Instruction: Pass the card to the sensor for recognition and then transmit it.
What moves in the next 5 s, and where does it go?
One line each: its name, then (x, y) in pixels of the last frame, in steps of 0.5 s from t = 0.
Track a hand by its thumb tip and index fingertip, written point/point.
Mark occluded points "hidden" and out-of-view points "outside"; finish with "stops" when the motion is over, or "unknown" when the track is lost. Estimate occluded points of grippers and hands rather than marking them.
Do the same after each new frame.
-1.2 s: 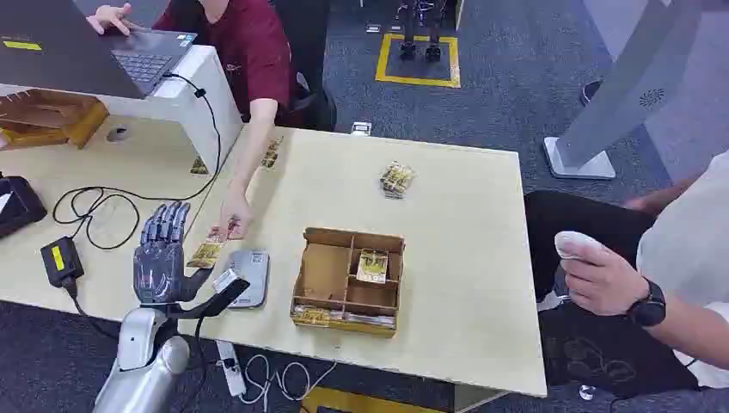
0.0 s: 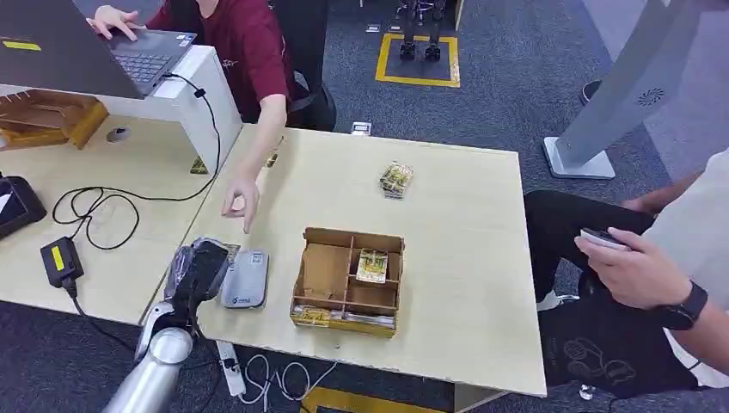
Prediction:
yellow printed card: (222, 251) (224, 252) (226, 252) (231, 251) (234, 252) (234, 253) (234, 253) (205, 227) (170, 194) (180, 168) (218, 151)
white handheld controller: (605, 241) (591, 253) (576, 263) (562, 271) (560, 268) (569, 248) (578, 228) (565, 217) (547, 210) (579, 202) (632, 195)
robot hand: (227, 258)/(219, 243) (231, 257)/(224, 244) (234, 256)/(227, 243) (238, 256)/(230, 241) (241, 256)/(234, 241) (241, 256)/(234, 241) (240, 257)/(234, 242) (214, 232)/(204, 216) (182, 201)/(167, 184) (188, 194)/(153, 170) (220, 206)/(164, 169)
right hand of person in red shirt: (224, 211)/(246, 233) (244, 168)/(262, 189) (252, 140)/(265, 162) (249, 140)/(258, 159) (254, 144)/(264, 157) (255, 142)/(265, 156) (257, 140)/(266, 155) (226, 140)/(230, 157) (186, 141)/(184, 159) (194, 140)/(191, 153) (230, 140)/(230, 147)
left hand of person in red shirt: (138, 14)/(136, 39) (130, 7)/(128, 32) (128, 7)/(129, 32) (136, 12)/(139, 39) (141, 13)/(142, 39) (139, 12)/(141, 37) (138, 12)/(140, 35) (133, 8)/(135, 33) (128, 4)/(129, 30) (124, 2)/(124, 30) (124, 2)/(122, 31)
operator's hand with wristwatch: (609, 229)/(575, 238) (594, 239)/(563, 251) (577, 249)/(551, 263) (562, 259)/(541, 272) (561, 255)/(539, 268) (572, 235)/(544, 247) (584, 215)/(550, 225) (568, 204)/(538, 214) (546, 196)/(521, 207) (581, 190)/(552, 196) (641, 187)/(603, 185)

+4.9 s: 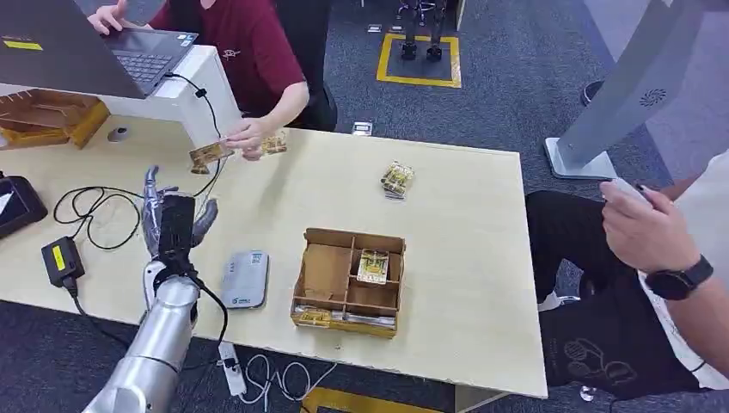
yellow printed card: (211, 152) (247, 150) (269, 149) hidden hidden hidden (271, 153) (267, 153) (264, 152) (259, 156) (252, 157)
yellow printed card: (311, 316) (311, 316) (311, 316) (311, 316) (311, 316) (311, 316) (311, 316) (311, 316) (311, 316) (310, 318) (309, 297)
small pile of yellow cards: (273, 143) (273, 143) (273, 143) hidden hidden hidden (268, 148) (266, 150) (264, 151) (259, 154) (253, 154)
white handheld controller: (632, 195) hidden hidden hidden hidden hidden (660, 221) (637, 223) (628, 227) (634, 222) (679, 180)
robot hand: (213, 201)/(154, 168) (246, 228)/(203, 173) (260, 275)/(233, 203) (251, 334)/(237, 258) (259, 355)/(252, 283) (283, 358)/(280, 291) (306, 361)/(309, 299) (315, 351)/(318, 291) (317, 342)/(320, 293) (314, 330)/(317, 307) (306, 300)/(312, 292)
right hand of person in red shirt: (227, 138)/(224, 145) (242, 147)/(254, 155) (250, 154)/(269, 163) (250, 157)/(263, 165) (252, 153)/(264, 162) (254, 139)/(269, 155) (255, 124)/(275, 147) (247, 135)/(264, 154) (248, 144)/(263, 155) (241, 149)/(257, 159) (239, 146)/(250, 158)
left hand of person in red shirt: (123, 1)/(121, 30) (128, 8)/(127, 34) (131, 13)/(127, 37) (130, 16)/(120, 40) (128, 16)/(117, 35) (128, 13)/(116, 21) (129, 10)/(115, 7) outside outside outside outside
operator's hand with wristwatch: (641, 187)/(603, 185) outside outside outside (715, 219)/(703, 225) (686, 218)/(670, 219) (656, 216)/(637, 213) (633, 216)/(615, 218) (626, 222)/(607, 224) (634, 218)/(614, 218) (681, 176)/(658, 176)

